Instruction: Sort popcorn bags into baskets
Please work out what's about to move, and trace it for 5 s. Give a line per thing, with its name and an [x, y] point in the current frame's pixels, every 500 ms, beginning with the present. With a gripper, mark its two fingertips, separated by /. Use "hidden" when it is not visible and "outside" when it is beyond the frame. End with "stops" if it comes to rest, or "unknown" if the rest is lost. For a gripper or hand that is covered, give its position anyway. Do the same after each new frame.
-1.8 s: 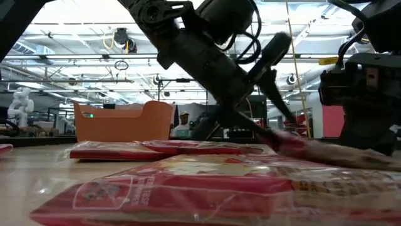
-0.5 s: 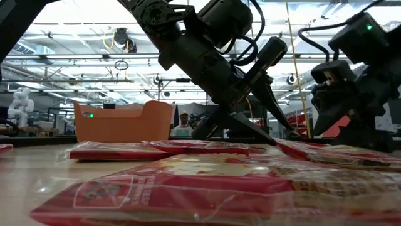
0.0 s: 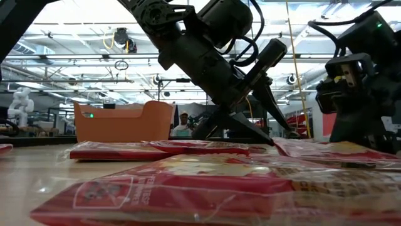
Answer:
red popcorn bag: [341, 154] [335, 143] [296, 121] [297, 117] [297, 116] [296, 115] [266, 77] [236, 39] [204, 38] [170, 61] [149, 81]
robot's left gripper: [273, 139]/[287, 125] [268, 114]/[281, 97] [216, 77]/[228, 63] [224, 100]/[242, 75] [234, 102]/[246, 78] [253, 94]/[261, 77] [259, 65]/[259, 62] [229, 17]/[230, 15] [177, 20]/[177, 19] [152, 43]/[153, 42] [146, 71]/[147, 70]
robot's right gripper: [341, 153]/[341, 153] [309, 123]/[309, 123] [295, 83]/[295, 83] [294, 74]/[294, 74] [293, 72]/[293, 72] [292, 70]/[292, 70] [287, 59]/[287, 61] [285, 31]/[283, 46] [280, 16]/[279, 30] [270, 17]/[271, 31] [263, 25]/[265, 39]

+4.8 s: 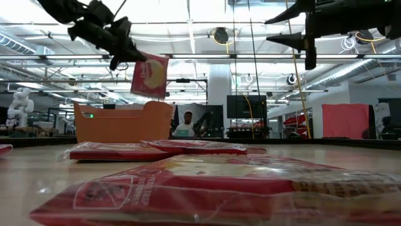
red popcorn bag: [150, 75] [147, 89] [145, 103] hidden hidden hidden hidden hidden hidden hidden hidden
robot's left gripper: [145, 61]/[146, 59] [145, 85]/[146, 84] [144, 91]/[145, 90] [140, 96]/[142, 94] [134, 104]/[140, 100] [137, 92]/[147, 86] [150, 82]/[157, 74] [145, 60]/[147, 48] [91, 100]/[93, 91] [86, 127]/[90, 109] [88, 149]/[103, 135]
robot's right gripper: [265, 24]/[266, 37] [263, 27]/[264, 41] [263, 27]/[264, 41] [263, 28]/[264, 41] [263, 29]/[265, 43] [263, 30]/[265, 44] [263, 30]/[265, 43] [263, 31]/[265, 45] [265, 30]/[267, 45] [266, 32]/[268, 47] [269, 32]/[270, 49]

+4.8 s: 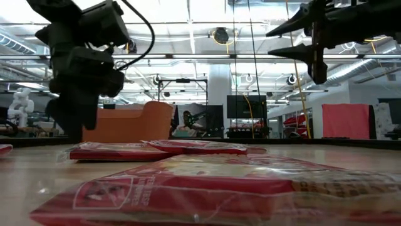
red popcorn bag: [122, 151] [134, 145] [146, 138] [158, 131] [164, 86] [170, 40] [153, 39] [131, 50] [121, 66] [110, 88] [110, 101]
red popcorn bag: [199, 148] [214, 148] [228, 149] [243, 150] stops
robot's left gripper: [80, 143]/[92, 128] [93, 158]/[107, 147] [107, 149]/[108, 148] [122, 109]/[122, 109] [157, 31]/[157, 31] [152, 14]/[152, 14] [130, 9]/[130, 9] [115, 26]/[115, 26] [108, 40]/[108, 40] [104, 64]/[104, 64] [103, 75]/[103, 75]
robot's right gripper: [267, 36]/[269, 52] [294, 18]/[290, 40] [302, 23]/[297, 46] [282, 30]/[281, 49] [264, 16]/[264, 32] [265, 15]/[266, 30] [267, 14]/[267, 30] [262, 26]/[263, 42] [261, 28]/[263, 44] stops

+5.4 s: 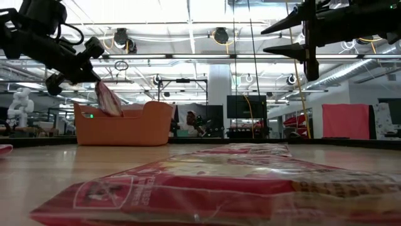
red popcorn bag: [110, 103] [113, 111] [114, 116] [111, 121] [110, 123] [110, 123] [110, 126] hidden hidden hidden hidden
robot's left gripper: [101, 79]/[101, 79] [102, 91]/[102, 91] [102, 98]/[106, 96] [101, 93]/[108, 89] [103, 86]/[113, 83] [103, 113]/[107, 112] [99, 121]/[99, 121] [120, 92]/[120, 91] [127, 66]/[127, 65] [126, 59]/[126, 58] [123, 54]/[123, 53]
robot's right gripper: [261, 34]/[264, 49] [261, 35]/[264, 50] [261, 35]/[264, 50] [261, 35]/[264, 51] [261, 37]/[264, 52] [262, 39]/[264, 54] [262, 39]/[265, 54] [262, 33]/[264, 50] [267, 29]/[274, 45] [271, 78]/[282, 91] [266, 114]/[281, 125]

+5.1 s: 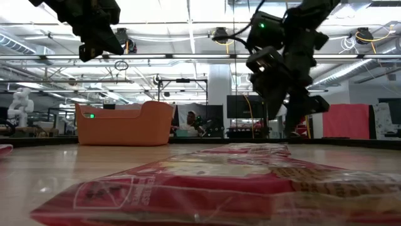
red popcorn bag: [246, 150] [246, 149] [246, 149] [245, 146] [238, 148] [233, 149] [233, 149] [233, 149] [219, 149] [206, 148] [204, 138]
robot's left gripper: [123, 54]/[123, 53] [123, 54]/[123, 53] [125, 55]/[126, 54] [130, 51]/[131, 50] [137, 52]/[137, 51] [174, 74]/[176, 65] [180, 100]/[181, 86] [177, 111]/[177, 103] [159, 123]/[158, 117] [162, 132]/[161, 127] [168, 117]/[168, 107]
robot's right gripper: [271, 119]/[287, 131] [276, 140]/[293, 154] [270, 143]/[284, 156] [268, 147]/[272, 150] [244, 124]/[244, 125] [236, 115]/[236, 115] [246, 122]/[247, 123] [243, 126]/[258, 137] [224, 151]/[241, 165] [215, 152]/[216, 152] [206, 127]/[206, 127]

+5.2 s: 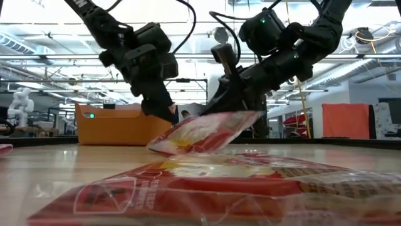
red popcorn bag: [204, 132] [199, 138] [194, 149] [193, 150] [191, 148] [189, 146] [188, 145] [184, 144] [176, 128] [197, 87] [214, 58]
robot's left gripper: [174, 120]/[171, 104] [176, 125]/[172, 111] [180, 139]/[179, 136] [182, 131]/[182, 131] [164, 148]/[165, 144] [157, 157]/[160, 151] [156, 158]/[159, 153] [159, 155]/[162, 149] [165, 95]/[167, 83] [166, 47]/[168, 30] [187, 34]/[189, 16]
robot's right gripper: [201, 117]/[201, 117] [197, 109]/[197, 109] [197, 110]/[197, 110] [216, 106]/[217, 108] [251, 129]/[267, 144] [231, 147]/[252, 164] [215, 135]/[231, 152] [218, 138]/[220, 141] [210, 120]/[210, 120] [234, 68]/[234, 68] [251, 47]/[251, 47]

